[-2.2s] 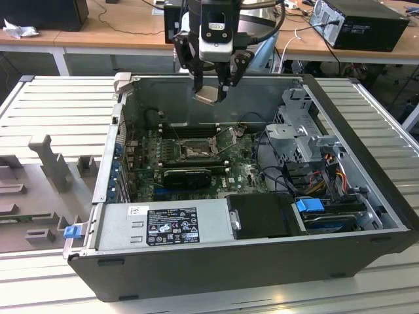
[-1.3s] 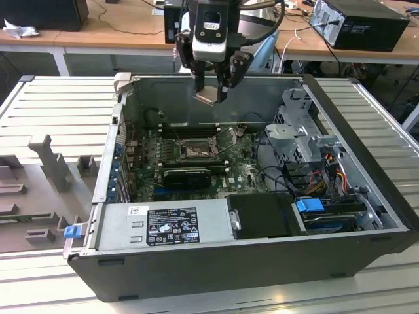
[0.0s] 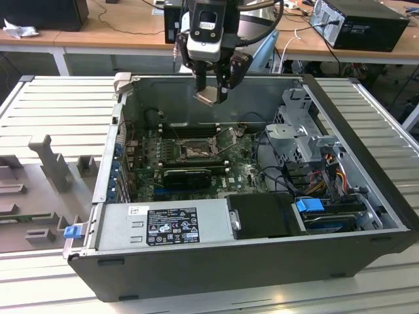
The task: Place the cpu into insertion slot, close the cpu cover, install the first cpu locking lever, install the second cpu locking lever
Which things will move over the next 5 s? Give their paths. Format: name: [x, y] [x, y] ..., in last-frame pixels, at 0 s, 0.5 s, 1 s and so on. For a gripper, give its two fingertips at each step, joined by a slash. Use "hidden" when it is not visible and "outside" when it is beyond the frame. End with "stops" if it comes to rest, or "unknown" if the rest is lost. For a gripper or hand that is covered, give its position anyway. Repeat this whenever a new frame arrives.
gripper: [220, 103]/[203, 93] [220, 103]/[203, 93] [220, 103]/[204, 93] [220, 104]/[205, 93] [220, 105]/[206, 93] [220, 105]/[207, 93] [219, 106]/[208, 93] [219, 107]/[210, 94] [218, 108]/[211, 94] stops

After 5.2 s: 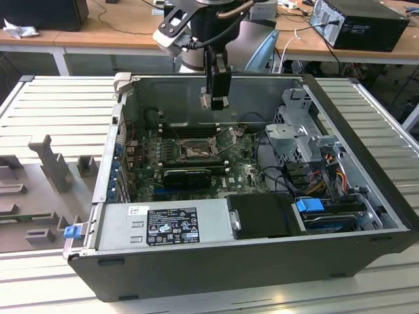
silver CPU chip: [214, 101] [214, 106] [213, 112] [212, 117] [212, 120] [212, 124] [211, 126] [211, 128] [208, 132] [206, 135] [204, 139]
gripper: [217, 111]/[213, 97] [216, 116]/[212, 103] [215, 121]/[212, 107] [215, 126]/[211, 112] [214, 131]/[211, 117] [214, 133]/[210, 120] [213, 134]/[210, 121] [213, 138]/[209, 124] [211, 142]/[208, 128] [208, 145]/[206, 131] [204, 149]/[202, 135]

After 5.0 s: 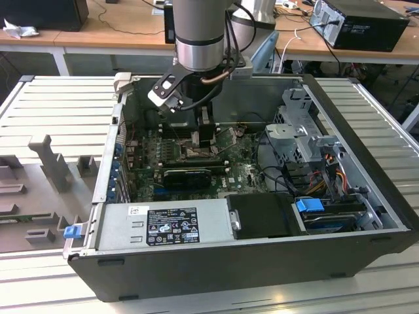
silver CPU chip: [204, 139] [202, 141] [200, 142] [199, 143] [198, 145] stops
gripper: [204, 149]/[202, 135] [202, 152]/[200, 138] [200, 150]/[198, 137] [199, 152]/[197, 138] [199, 154]/[197, 141] [198, 156]/[197, 143] stops

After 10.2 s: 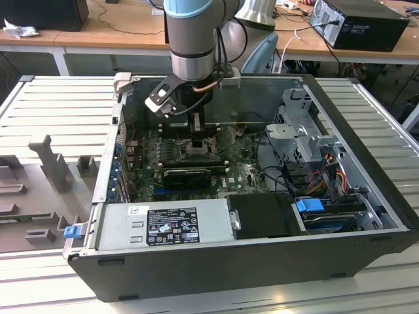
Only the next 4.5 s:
gripper: [198, 151]/[196, 142] [197, 145]/[197, 145] [197, 144]/[197, 143] [201, 143]/[201, 143] [204, 143]/[204, 143] [204, 135]/[204, 135] [217, 133]/[217, 132] [229, 132]/[229, 132] [236, 133]/[235, 133] [244, 135]/[244, 135]

